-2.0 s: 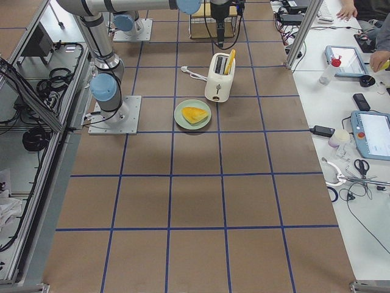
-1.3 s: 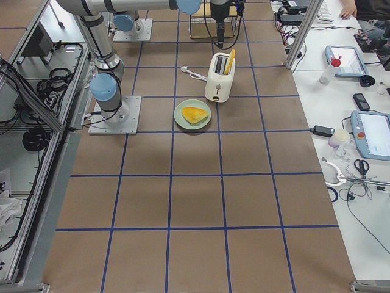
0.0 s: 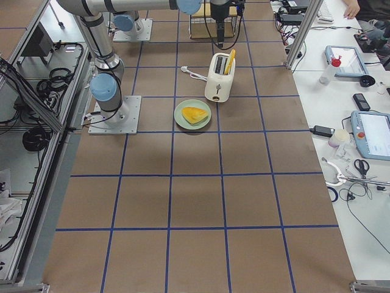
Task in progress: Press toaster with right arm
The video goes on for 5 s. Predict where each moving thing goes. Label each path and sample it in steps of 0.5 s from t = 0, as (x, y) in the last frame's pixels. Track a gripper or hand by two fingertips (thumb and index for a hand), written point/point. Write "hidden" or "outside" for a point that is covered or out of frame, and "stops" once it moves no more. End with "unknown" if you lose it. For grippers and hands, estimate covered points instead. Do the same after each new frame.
human hand on the left: (351, 17)/(345, 16) (354, 16)/(348, 16) (354, 17)/(348, 16) (351, 17)/(343, 15) (350, 17)/(341, 15) (350, 17)/(340, 15) (350, 17)/(340, 15) (349, 16)/(340, 14) (348, 13)/(338, 12) (346, 10)/(336, 10) (351, 9)/(342, 8)
robot's right gripper: (220, 35)/(221, 48) (225, 49)/(228, 61) (232, 70)/(233, 77) (233, 79)/(233, 82) (226, 83)/(226, 85) (222, 84)/(222, 84) (221, 83)/(221, 83) (219, 85)/(219, 85) (218, 85)/(218, 85) stops

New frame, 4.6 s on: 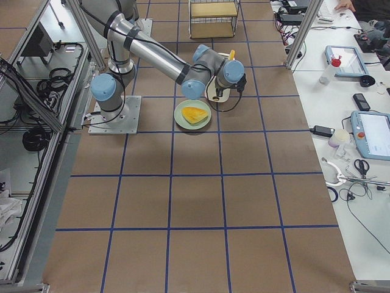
human hand on the left: (346, 9)/(335, 9) (353, 9)/(344, 8) (359, 9)/(352, 9) (364, 12)/(358, 13) (370, 15)/(364, 17) (373, 19)/(368, 23) (377, 23)/(372, 28) (380, 27)/(376, 32) (380, 27)/(375, 32) (375, 18)/(370, 24) outside
robot's right gripper: (217, 86)/(217, 86) (217, 87)/(217, 88) (217, 89)/(217, 89) (214, 92)/(214, 92) (213, 93)/(213, 93) (214, 93)/(214, 93) (217, 88)/(217, 88) (223, 80)/(223, 82) (222, 68)/(221, 74) (220, 50)/(218, 64) (221, 33)/(219, 46)

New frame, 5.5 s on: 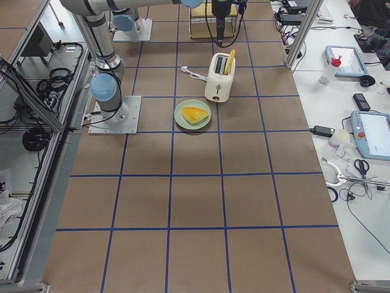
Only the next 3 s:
robot's right gripper: (220, 34)/(220, 46) (217, 38)/(217, 49) (218, 35)/(218, 47) (218, 37)/(217, 49) (220, 40)/(220, 51) (218, 42)/(218, 53) (216, 38)/(216, 51)

